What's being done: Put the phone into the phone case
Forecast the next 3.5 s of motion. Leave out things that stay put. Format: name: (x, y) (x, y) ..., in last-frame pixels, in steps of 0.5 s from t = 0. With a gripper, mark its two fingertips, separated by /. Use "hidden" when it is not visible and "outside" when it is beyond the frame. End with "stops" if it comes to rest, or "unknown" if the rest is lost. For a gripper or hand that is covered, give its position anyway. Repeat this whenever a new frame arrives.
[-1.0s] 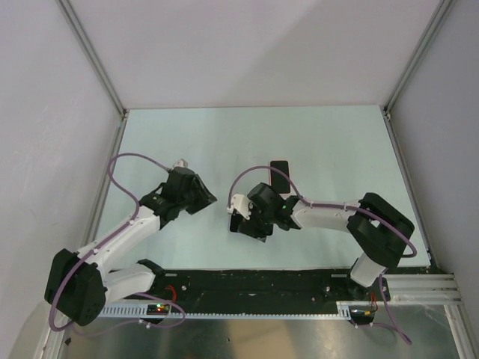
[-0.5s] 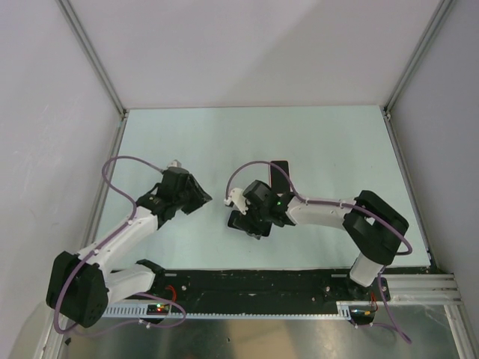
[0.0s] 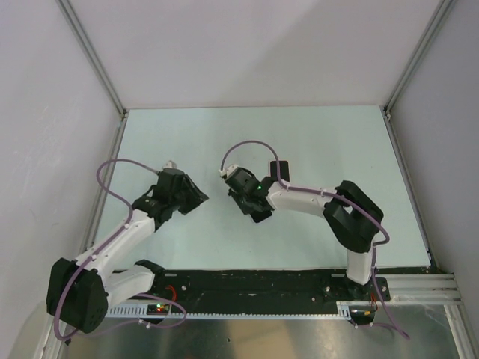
black phone with pale edge: (254, 204) (254, 204) (254, 204) (254, 204) (256, 194) (258, 182) (259, 175) (259, 174)
robot's right gripper: (245, 207)/(247, 206) (238, 203)/(259, 193) (244, 203)/(266, 194) (244, 206)/(266, 197) (248, 201)/(264, 197) (252, 179)/(269, 179) (252, 173)/(269, 175) (247, 159)/(270, 162)

